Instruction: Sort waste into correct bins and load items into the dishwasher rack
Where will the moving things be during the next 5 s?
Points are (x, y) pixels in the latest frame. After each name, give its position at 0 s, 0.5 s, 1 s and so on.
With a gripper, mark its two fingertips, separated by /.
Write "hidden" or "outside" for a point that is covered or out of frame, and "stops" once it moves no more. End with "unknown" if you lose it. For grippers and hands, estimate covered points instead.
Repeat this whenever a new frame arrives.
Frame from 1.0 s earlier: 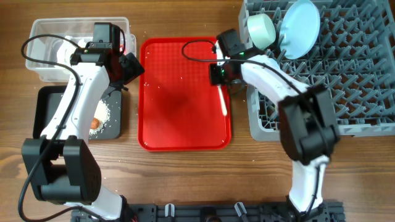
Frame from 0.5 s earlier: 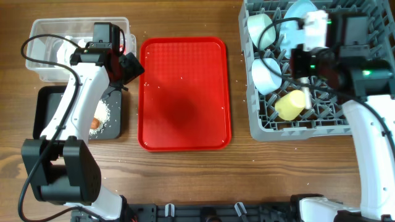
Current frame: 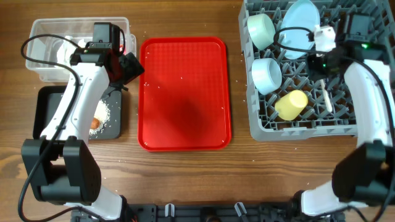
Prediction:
white plastic spoon: (324, 89) (316, 101) stops
robot's left gripper: (110, 88)/(136, 71) (110, 88)/(136, 71) (110, 88)/(136, 71) (111, 88)/(136, 71) (111, 89)/(136, 71) (111, 89)/(136, 71) (111, 89)/(136, 71) (111, 89)/(136, 71) (109, 85)/(134, 67) (84, 59)/(117, 46) (91, 109)/(122, 102)
robot's right gripper: (312, 68)/(313, 68) (296, 72)/(323, 69) (289, 59)/(322, 57) (296, 55)/(335, 43) (293, 87)/(336, 73) (282, 110)/(321, 99) (275, 116)/(309, 109) stops

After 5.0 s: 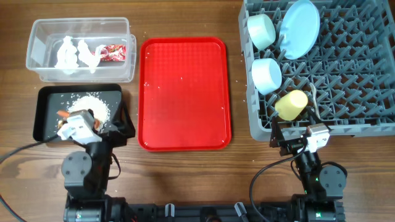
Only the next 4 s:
robot's left gripper: (91, 109)/(122, 102) (94, 115)/(124, 111) (97, 121)/(125, 115) stops

